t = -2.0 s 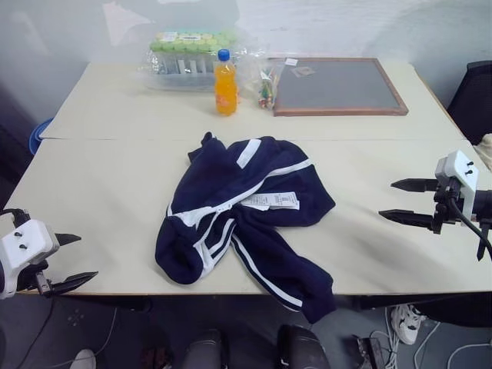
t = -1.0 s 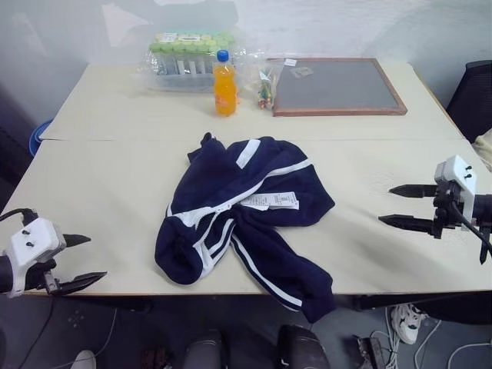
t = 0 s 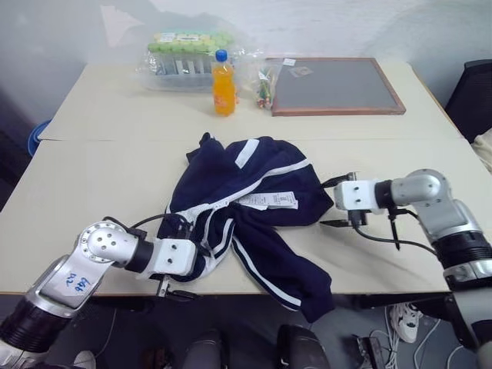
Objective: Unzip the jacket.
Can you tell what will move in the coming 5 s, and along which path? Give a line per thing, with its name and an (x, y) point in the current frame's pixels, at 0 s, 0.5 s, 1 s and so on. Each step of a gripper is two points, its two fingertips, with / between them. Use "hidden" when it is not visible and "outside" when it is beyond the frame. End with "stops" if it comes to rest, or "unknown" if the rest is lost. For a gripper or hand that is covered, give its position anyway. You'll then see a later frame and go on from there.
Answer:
navy jacket with white zipper: (243, 212) (246, 215) (249, 218) (249, 220) (249, 220) (250, 220) (250, 224) (250, 226) stops
white paper hang tags: (270, 201) (277, 207) (286, 214) (293, 219) (293, 219) (292, 221) (284, 243) (279, 256) (278, 258) stops
left gripper: (210, 254)/(200, 297) (203, 259)/(196, 286) (192, 265)/(190, 273) (198, 261)/(194, 291) (198, 252)/(194, 291) (196, 263)/(194, 270) (175, 247)/(173, 253) (166, 236)/(165, 245) (179, 224)/(177, 248) (191, 213)/(189, 251) (195, 207)/(194, 246)
right gripper: (317, 187)/(319, 222) (327, 200)/(328, 222) (343, 219)/(343, 224) (329, 212)/(331, 224) (326, 205)/(328, 226) (337, 218)/(338, 224) (352, 246)/(352, 252) (357, 258)/(357, 268) (335, 243)/(337, 269) (313, 227)/(318, 271) (297, 230)/(297, 271)

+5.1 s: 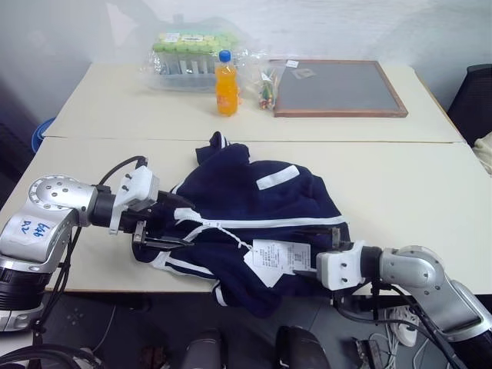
white paper hang tags: (276, 261) (276, 261) (265, 249) (275, 248) (285, 254) (286, 250) (288, 234) (296, 213) (318, 206) (347, 206) (375, 206)
left gripper: (195, 206)/(194, 244) (198, 208)/(196, 247) (198, 208)/(196, 246) (199, 206)/(198, 243) (204, 201)/(204, 238) (204, 204)/(203, 241) (214, 202)/(214, 237) (216, 209)/(217, 233) (212, 214)/(212, 233) (212, 211)/(209, 234) (211, 208)/(206, 236)
right gripper: (294, 231)/(293, 271) (288, 241)/(285, 279) (266, 228)/(264, 255) (275, 244)/(275, 251) (279, 244)/(277, 262) (273, 234)/(273, 257) (265, 230)/(264, 236) (267, 206)/(267, 209) (295, 199)/(294, 204) (333, 201)/(330, 210) (371, 203)/(366, 216)

